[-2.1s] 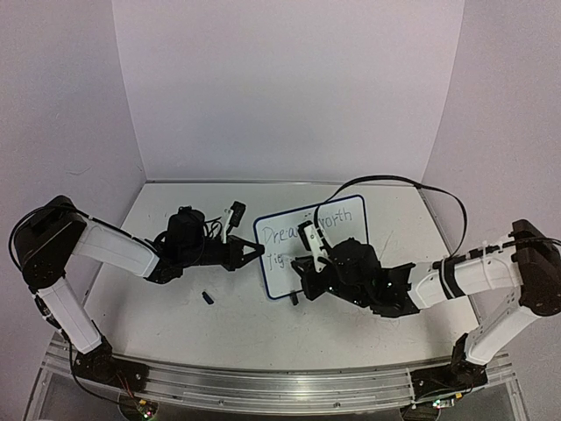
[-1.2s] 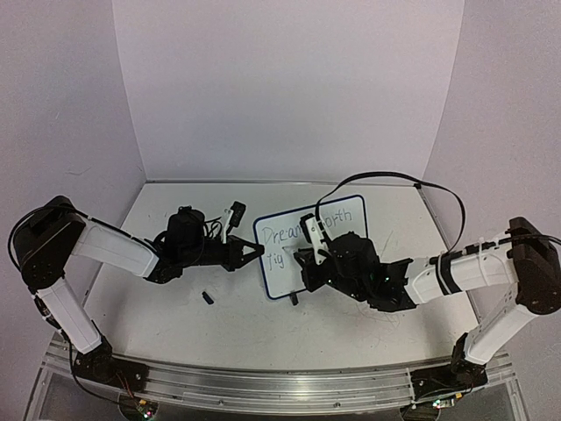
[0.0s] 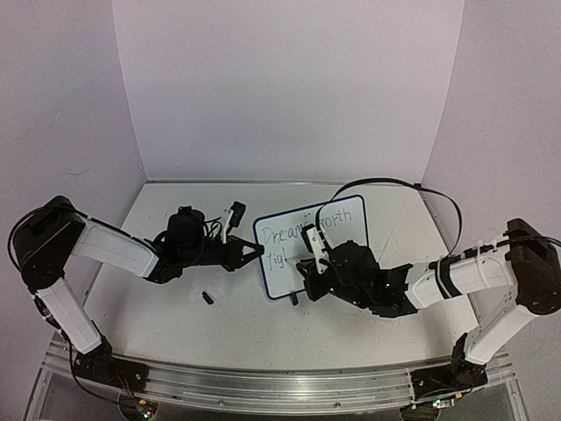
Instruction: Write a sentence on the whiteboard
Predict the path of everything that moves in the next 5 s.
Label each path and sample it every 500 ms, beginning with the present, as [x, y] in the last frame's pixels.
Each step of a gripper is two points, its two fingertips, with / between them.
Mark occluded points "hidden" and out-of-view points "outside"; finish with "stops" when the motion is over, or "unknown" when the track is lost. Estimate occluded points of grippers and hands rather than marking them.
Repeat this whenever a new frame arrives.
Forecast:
white marker pen: [301, 265] [301, 262] [302, 262] [303, 264] [305, 259] [308, 257] [309, 255] [306, 253] [303, 255] [304, 260] [307, 263]
right gripper: [296, 266]/[302, 261] [297, 263]/[302, 258] [298, 263]/[303, 258] [299, 265]/[304, 260] [301, 261]/[306, 256] [304, 258]/[308, 253] [305, 257]/[310, 252] [302, 255]/[307, 250] [299, 256]/[304, 251] [300, 261]/[305, 255] [303, 264]/[308, 259]

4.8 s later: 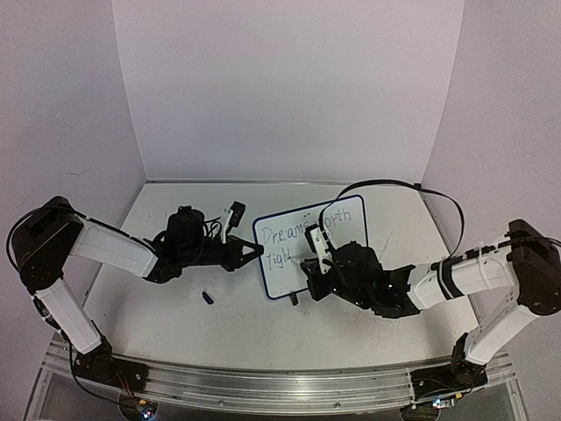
white marker pen: [305, 264] [311, 262] [305, 259] [303, 257] [308, 256] [310, 253] [309, 253] [309, 254] [309, 256] [310, 261] [312, 259]
right gripper: [301, 265]/[305, 260] [306, 263]/[312, 258] [301, 261]/[306, 256] [300, 259]/[304, 254] [304, 257]/[309, 252] [305, 255]/[311, 249] [304, 254]/[309, 249] [304, 256]/[309, 250] [304, 257]/[309, 252] stops

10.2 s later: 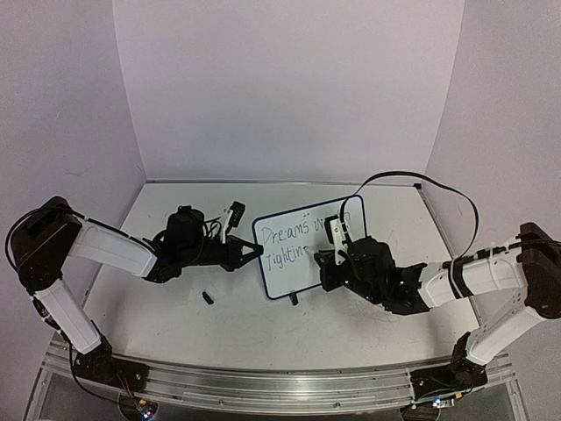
white marker pen: [318, 255] [320, 260] [321, 257] [321, 256] [322, 260] [320, 267] [317, 261] [326, 256] [327, 255] [331, 252] [333, 249]
right gripper: [315, 256]/[319, 251] [315, 260]/[320, 256] [316, 257]/[322, 253] [316, 256]/[322, 252] [317, 261]/[323, 256] [316, 268]/[321, 263] [313, 263]/[318, 258] [323, 257]/[328, 253] [322, 256]/[328, 250] [326, 253]/[332, 249] [328, 250]/[334, 245]

